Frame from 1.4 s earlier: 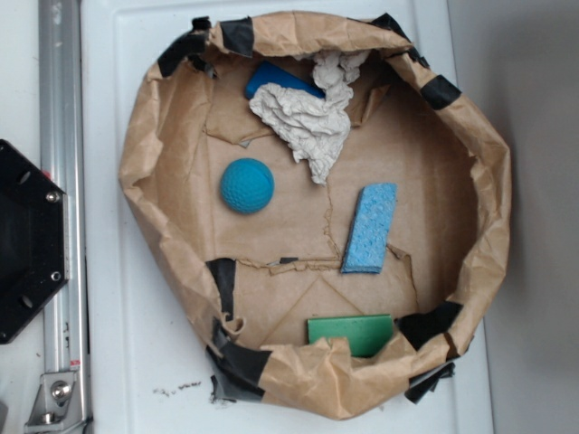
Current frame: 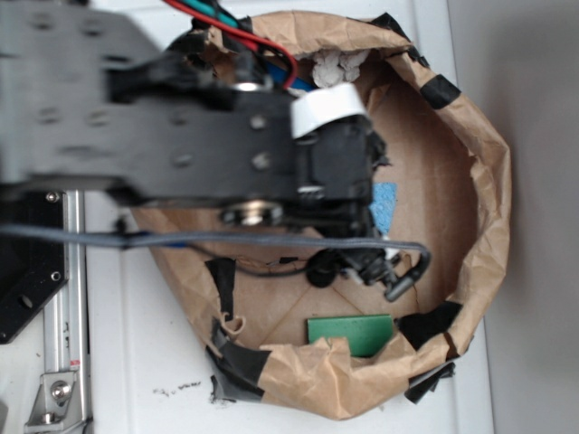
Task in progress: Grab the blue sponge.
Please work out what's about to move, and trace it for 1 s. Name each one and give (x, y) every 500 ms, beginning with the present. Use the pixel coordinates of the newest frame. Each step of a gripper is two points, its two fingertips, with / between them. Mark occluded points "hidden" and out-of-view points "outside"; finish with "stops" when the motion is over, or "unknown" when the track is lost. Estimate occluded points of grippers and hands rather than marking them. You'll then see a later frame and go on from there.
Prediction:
blue sponge: (369, 228) (374, 232) (355, 231)
black robot gripper: (362, 149)/(355, 242) (387, 158)/(377, 241) (382, 167)/(372, 243)

